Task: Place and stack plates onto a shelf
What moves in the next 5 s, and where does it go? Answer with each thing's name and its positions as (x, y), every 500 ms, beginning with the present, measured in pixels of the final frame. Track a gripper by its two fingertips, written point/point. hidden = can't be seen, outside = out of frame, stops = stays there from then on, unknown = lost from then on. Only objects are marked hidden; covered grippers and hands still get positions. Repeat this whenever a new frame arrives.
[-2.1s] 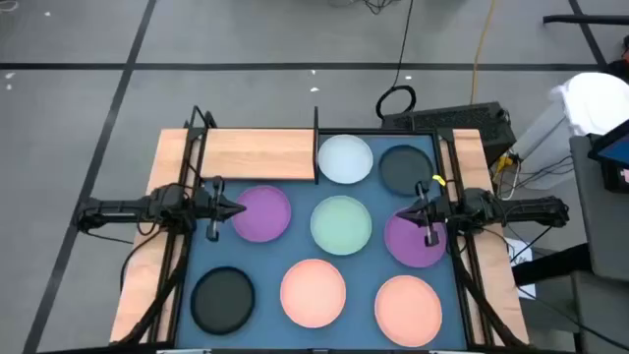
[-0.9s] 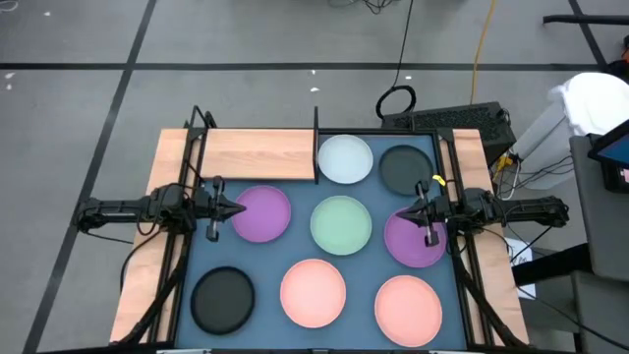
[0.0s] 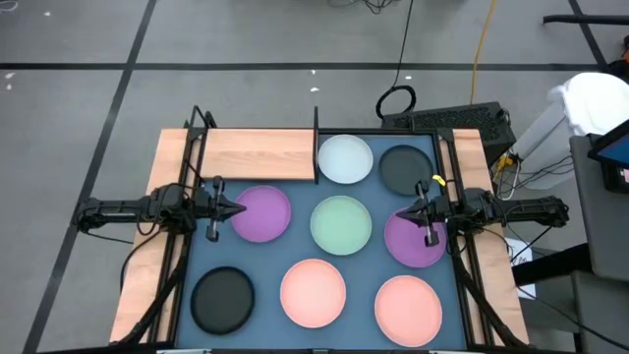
robot's right gripper: (394, 217)/(394, 217) (394, 217)/(394, 217) (395, 217)/(395, 217) (393, 221)/(393, 221) (396, 215)/(396, 215) (394, 206)/(394, 206) (382, 197)/(382, 197) (368, 207)/(368, 207) (358, 223)/(358, 223) (349, 236)/(349, 236) (349, 228)/(349, 228)

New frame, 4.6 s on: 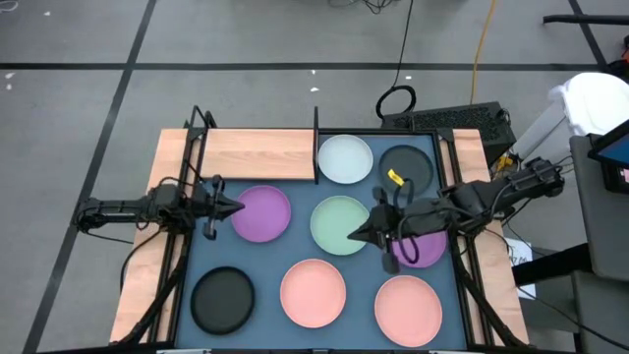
robot's left gripper: (244, 207)/(244, 207) (240, 203)/(240, 204) (237, 190)/(237, 191) (251, 202)/(250, 202) (266, 208)/(266, 208) (275, 205)/(276, 205) (276, 200)/(276, 200) (275, 188)/(275, 188) (275, 189)/(276, 189) (275, 187)/(275, 188) (274, 181)/(275, 181)
robot's right gripper: (348, 237)/(348, 237) (349, 229)/(349, 229) (350, 233)/(350, 233) (353, 235)/(353, 235) (370, 227)/(370, 227) (370, 205)/(370, 205) (373, 216)/(376, 215) (362, 211)/(372, 211) (356, 214)/(364, 214) stops

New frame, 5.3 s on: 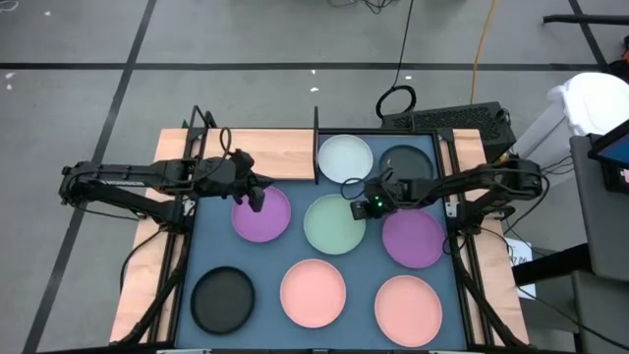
green plate: (334, 224) (330, 216) (329, 206) (328, 194) (327, 186) (323, 190) (324, 191) (323, 190) (318, 178) (306, 157) (296, 149)
robot's left gripper: (274, 180)/(274, 180) (272, 175)/(274, 177) (265, 172)/(273, 175) (262, 175)/(275, 174) (274, 174)/(285, 172) (291, 177)/(303, 177) (296, 178)/(301, 178) (296, 176)/(298, 176) (289, 165)/(290, 165) (277, 146)/(278, 146) (269, 140)/(270, 140)
robot's right gripper: (355, 214)/(356, 214) (352, 208)/(352, 208) (352, 209)/(352, 209) (351, 191)/(351, 192) (354, 181)/(354, 181) (349, 187)/(349, 187) (349, 185)/(349, 185) (348, 183)/(352, 183) (348, 166)/(357, 168) (346, 154)/(353, 157) (345, 153)/(352, 156)

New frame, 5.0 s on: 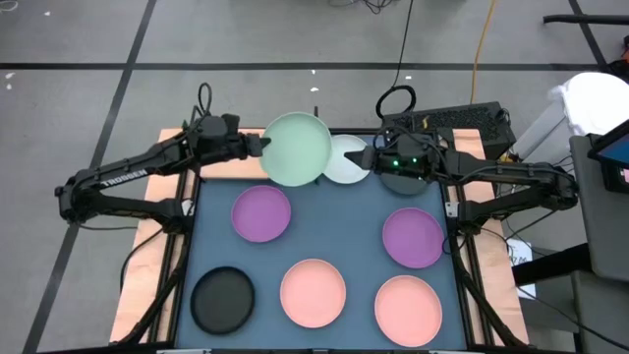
green plate: (296, 149) (278, 149) (261, 148) (253, 154) (251, 149) (255, 149) (259, 151) (250, 153) (242, 156) stops
robot's left gripper: (269, 140)/(270, 140) (249, 142)/(250, 142) (233, 139)/(234, 139) (225, 150)/(226, 150) (224, 152)/(225, 152) (229, 155)/(230, 154) (236, 166)/(237, 165) (227, 167)/(228, 166) (216, 170)/(217, 170) (211, 173)/(216, 170) (206, 176)/(213, 172)

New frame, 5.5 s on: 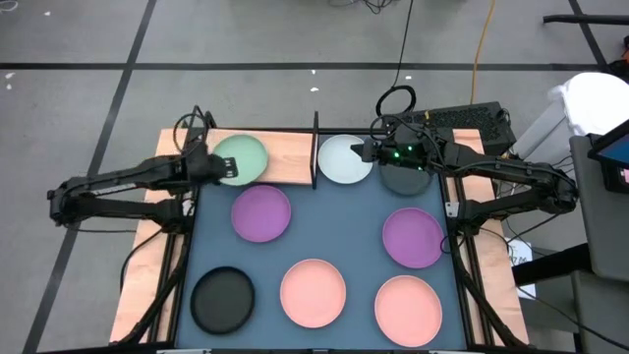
robot's left gripper: (220, 163)/(227, 163) (260, 164)/(265, 166) (265, 181)/(271, 184) (270, 175)/(274, 177) (265, 164)/(269, 166) (268, 166)/(272, 168) (267, 167)/(271, 168) (263, 160)/(266, 161) (261, 156)/(264, 158) (254, 164)/(257, 165) (231, 194)/(233, 195)

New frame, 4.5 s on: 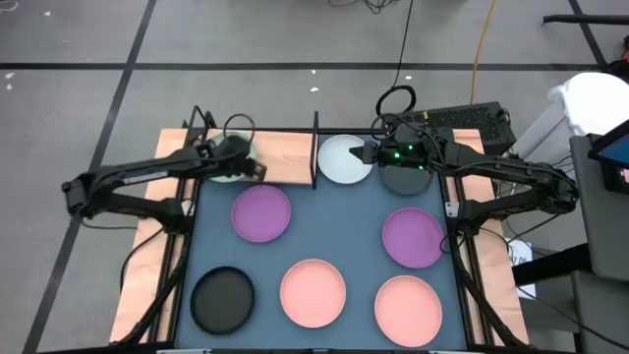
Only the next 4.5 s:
robot's left gripper: (254, 164)/(257, 165) (231, 194)/(233, 195) (231, 188)/(233, 189) (235, 187)/(237, 188) (227, 192)/(229, 193) (220, 191)/(222, 192) (221, 184)/(223, 185) (223, 180)/(225, 180) (231, 181)/(233, 181) (253, 188)/(255, 188)
robot's right gripper: (350, 149)/(358, 150) (351, 148)/(359, 148) (345, 159)/(352, 157) (323, 184)/(324, 184) (309, 182)/(309, 182) (309, 173)/(309, 173) (311, 163)/(311, 163) (311, 164)/(311, 164) (324, 162)/(324, 162) (357, 166)/(357, 166)

